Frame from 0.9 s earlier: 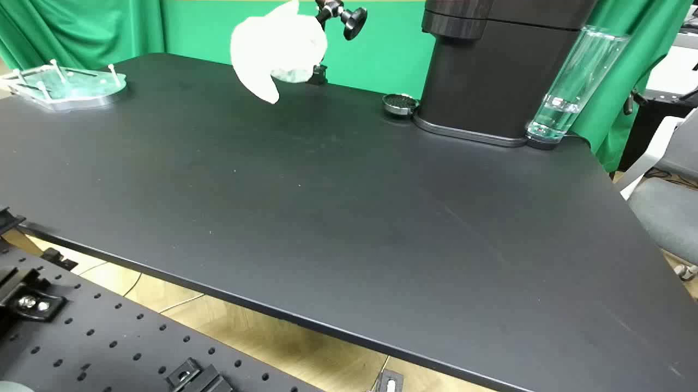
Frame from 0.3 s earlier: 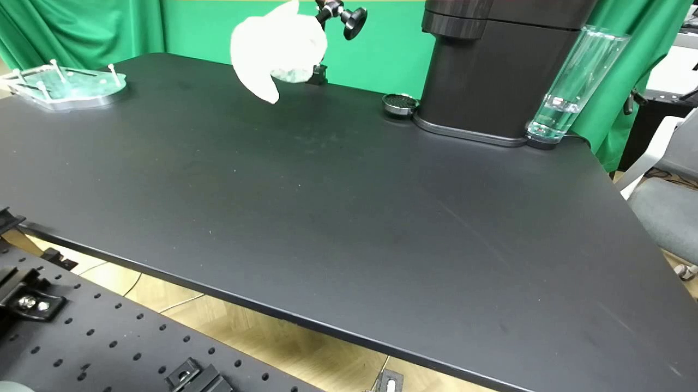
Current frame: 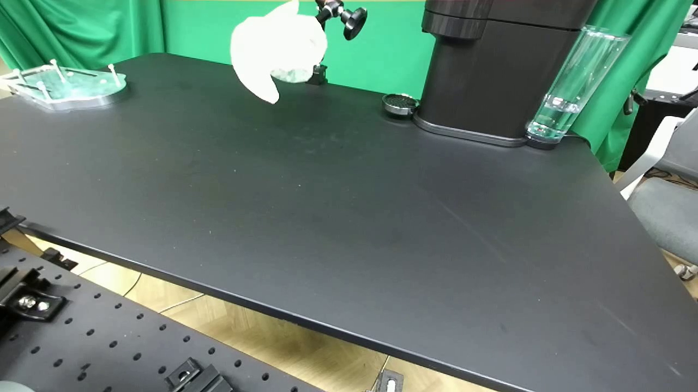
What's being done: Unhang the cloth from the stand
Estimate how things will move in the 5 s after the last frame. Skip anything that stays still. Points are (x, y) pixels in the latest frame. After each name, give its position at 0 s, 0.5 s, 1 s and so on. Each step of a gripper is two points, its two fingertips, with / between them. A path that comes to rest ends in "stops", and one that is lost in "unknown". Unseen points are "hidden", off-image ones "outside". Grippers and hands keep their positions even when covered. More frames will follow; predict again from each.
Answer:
white cloth: (277, 51) (277, 51) (277, 51) (277, 51) (277, 51) (277, 52) (277, 52) (273, 51) (259, 51) (246, 58) (246, 66)
gripper: outside outside outside outside (322, 3)/(275, 5) (310, 18)/(284, 18) (291, 24)/(289, 23) outside outside outside (179, 14)/(178, 14)

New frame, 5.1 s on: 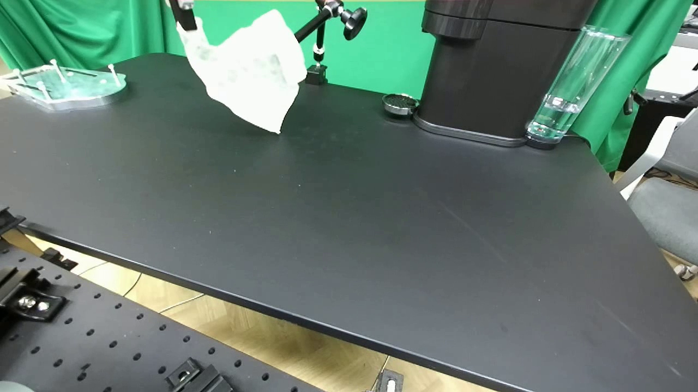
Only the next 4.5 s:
white cloth: (248, 69) (262, 78) (260, 86) (255, 90) (245, 93) (232, 96) (218, 118) (209, 143) (216, 143) (202, 152)
gripper: (190, 30)/(189, 30) (226, 83)/(226, 83) (215, 114)/(215, 113) (213, 120)/(212, 120) (188, 132)/(188, 132) (149, 135)/(148, 135) (97, 131)/(96, 131) (125, 115)/(124, 116) (197, 98)/(187, 99) (222, 74)/(193, 77)

